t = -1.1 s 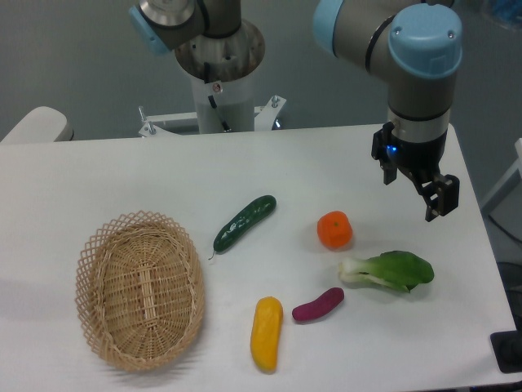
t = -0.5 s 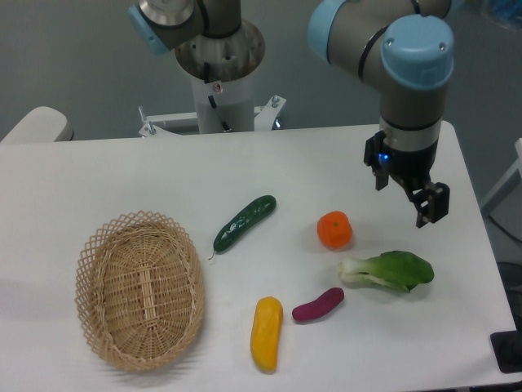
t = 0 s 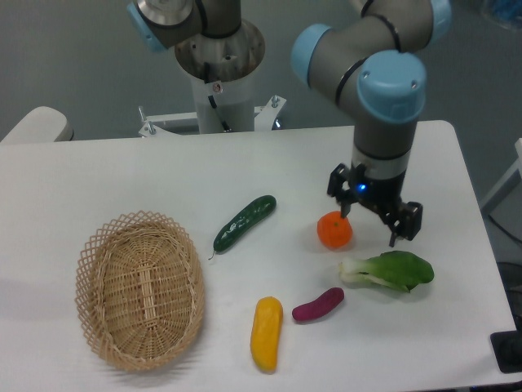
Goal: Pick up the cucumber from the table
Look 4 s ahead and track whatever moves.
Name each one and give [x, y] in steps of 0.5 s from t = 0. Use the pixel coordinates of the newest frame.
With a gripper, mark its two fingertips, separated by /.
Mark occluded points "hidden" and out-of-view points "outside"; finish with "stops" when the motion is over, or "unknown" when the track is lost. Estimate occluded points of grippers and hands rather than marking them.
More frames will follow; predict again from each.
dark green cucumber: [244, 223] [244, 223] [244, 223] [244, 223] [243, 223] [243, 223] [270, 230] [301, 238] [329, 246]
gripper: [391, 240]/[346, 214] [349, 243]/[308, 219] [287, 233]/[253, 209] [263, 224]/[229, 201] [254, 232]/[224, 208] [250, 229]/[231, 214] [247, 229]/[244, 226] [282, 246]/[279, 244] [332, 248]/[328, 246]

